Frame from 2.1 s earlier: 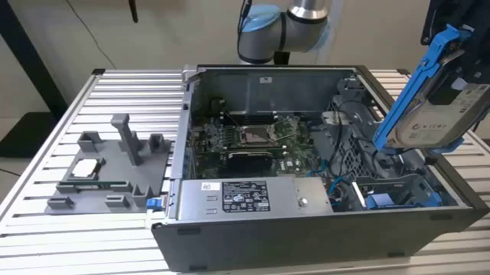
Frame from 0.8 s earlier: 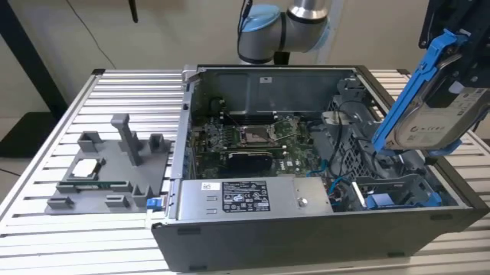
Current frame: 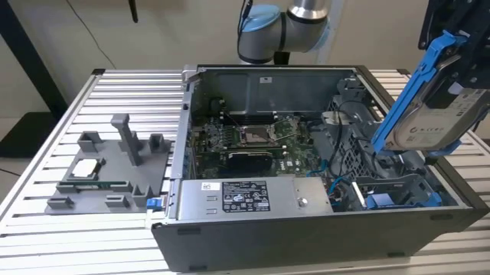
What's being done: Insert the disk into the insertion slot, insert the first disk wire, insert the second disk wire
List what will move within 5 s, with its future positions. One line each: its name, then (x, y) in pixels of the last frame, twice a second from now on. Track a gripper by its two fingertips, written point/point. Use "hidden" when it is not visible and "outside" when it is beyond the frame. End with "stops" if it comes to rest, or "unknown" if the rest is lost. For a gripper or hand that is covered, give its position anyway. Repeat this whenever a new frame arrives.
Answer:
hard disk in blue caddy: (448, 99) (447, 99) (446, 100) (446, 101) (446, 102) (444, 103) (443, 105) (441, 108) (440, 111) (439, 116) (438, 122)
gripper: (422, 94)/(434, 105) (422, 95)/(433, 107) (421, 95)/(433, 107) (421, 96)/(433, 107) (420, 97)/(432, 109) (419, 98)/(431, 110) (418, 100)/(430, 112) (417, 102)/(428, 114) (416, 105)/(427, 117) (416, 110)/(428, 122) (415, 117)/(426, 129)

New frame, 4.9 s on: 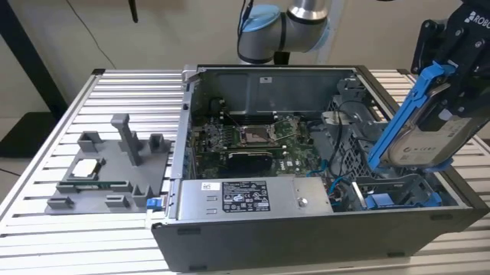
hard disk in blue caddy: (439, 121) (436, 126) (435, 128) (434, 128) (434, 128) (432, 130) (431, 132) (428, 136) (426, 138) stops
gripper: (416, 115)/(427, 128) (413, 120)/(424, 132) (411, 122)/(422, 134) (411, 122)/(422, 134) (411, 122)/(422, 135) (410, 124)/(421, 136) (409, 126)/(419, 138) (407, 129)/(417, 141) (405, 132)/(415, 144) stops

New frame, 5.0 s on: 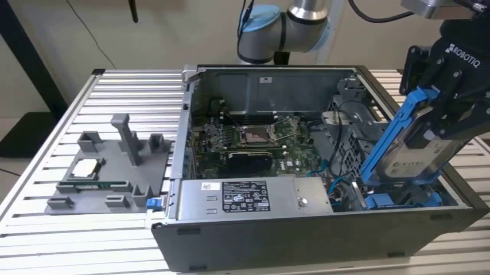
hard disk in blue caddy: (425, 141) (424, 142) (422, 146) (420, 149) (418, 152) (415, 156) (412, 160) (409, 165) (406, 168) (404, 170) (402, 173)
gripper: (404, 133)/(414, 145) (403, 135)/(413, 147) (402, 138)/(411, 150) (401, 141)/(411, 153) (400, 144)/(409, 156) (397, 148)/(407, 160) (395, 152)/(403, 164) (392, 156)/(400, 169) (389, 160)/(397, 173) stops

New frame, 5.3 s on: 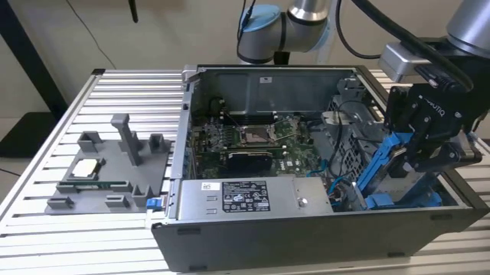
hard disk in blue caddy: (401, 175) (385, 195) (375, 207) stops
gripper: (388, 161)/(397, 174) (386, 157)/(400, 177) (387, 156)/(401, 176) (389, 153)/(403, 173) (390, 150)/(405, 171) (390, 149)/(404, 169) (389, 146)/(404, 166) (390, 143)/(405, 163) (392, 142)/(406, 161) (389, 139)/(403, 158) (389, 138)/(403, 157)

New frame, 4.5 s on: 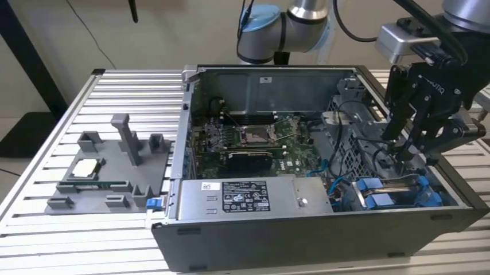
gripper: (389, 139)/(403, 158) (389, 138)/(403, 157) (389, 139)/(398, 152) (390, 141)/(396, 149) (390, 141)/(396, 149) (390, 140)/(396, 149) (389, 139)/(398, 152) stops

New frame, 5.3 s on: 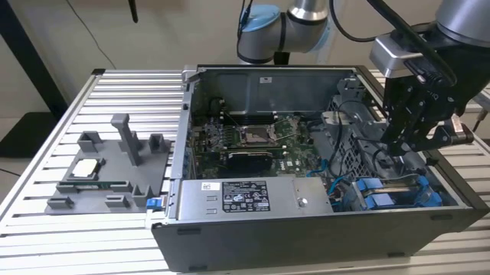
gripper: (388, 141)/(397, 153) (391, 140)/(399, 153) (392, 141)/(400, 154) (391, 143)/(398, 153) (390, 144)/(395, 152) (390, 144)/(395, 152) (390, 146)/(394, 151) (391, 146)/(394, 151) (391, 147)/(394, 152) (391, 149)/(395, 154) (392, 152)/(395, 157)

